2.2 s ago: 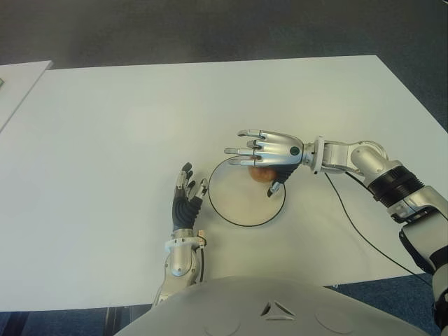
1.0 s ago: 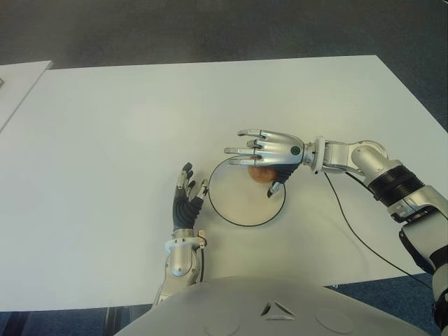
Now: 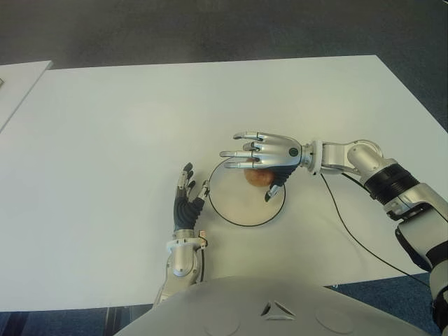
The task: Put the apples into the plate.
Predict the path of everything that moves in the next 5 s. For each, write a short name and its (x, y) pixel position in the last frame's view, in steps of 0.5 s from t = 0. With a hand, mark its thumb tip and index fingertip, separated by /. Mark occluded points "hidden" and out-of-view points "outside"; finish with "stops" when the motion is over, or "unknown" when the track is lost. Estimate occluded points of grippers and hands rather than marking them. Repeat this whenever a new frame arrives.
reddish apple: (260, 170) (258, 167) (258, 162) (256, 163) (255, 165) (251, 165) (250, 167) (250, 168) (250, 169) (252, 170) (254, 169)
right robot hand: (266, 200)/(225, 165) (264, 197)/(223, 162) (262, 192)/(223, 156) (261, 194)/(222, 158) (260, 195)/(221, 160) (256, 196)/(229, 156) (254, 199)/(231, 159) (255, 200)/(231, 160) (255, 201)/(231, 161) (258, 202)/(232, 165) (261, 200)/(234, 163)

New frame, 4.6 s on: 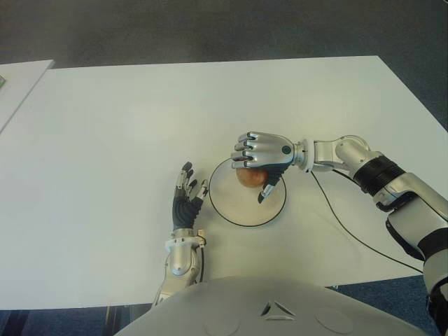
reddish apple: (252, 171) (255, 168) (255, 169) (255, 169) (254, 169) (254, 169) (249, 175) (232, 178) (227, 177) stops
right robot hand: (259, 202)/(232, 165) (262, 200)/(234, 162) (262, 202)/(234, 164) (261, 201)/(234, 163) (261, 200)/(233, 162) (260, 200)/(227, 163) (258, 195)/(219, 159) (254, 194)/(215, 154) (252, 194)/(215, 151) (250, 193)/(215, 149) (249, 180)/(221, 130)

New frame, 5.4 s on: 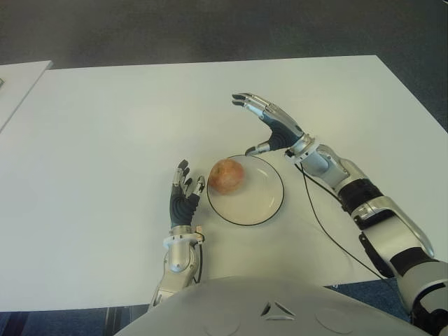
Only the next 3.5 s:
left robot hand: (202, 176)/(184, 162) (194, 176)/(175, 162) (185, 176)/(166, 162) (177, 179)/(158, 166) (173, 180)/(155, 168) (175, 179)/(158, 167) (173, 180)/(156, 167) (171, 181)/(155, 167)
right robot hand: (246, 154)/(233, 96) (276, 141)/(267, 106) (307, 128)/(300, 117) (304, 139)/(299, 125) (300, 146)/(298, 130) (297, 147)/(297, 131) (301, 149)/(300, 132) (305, 150)/(302, 132)

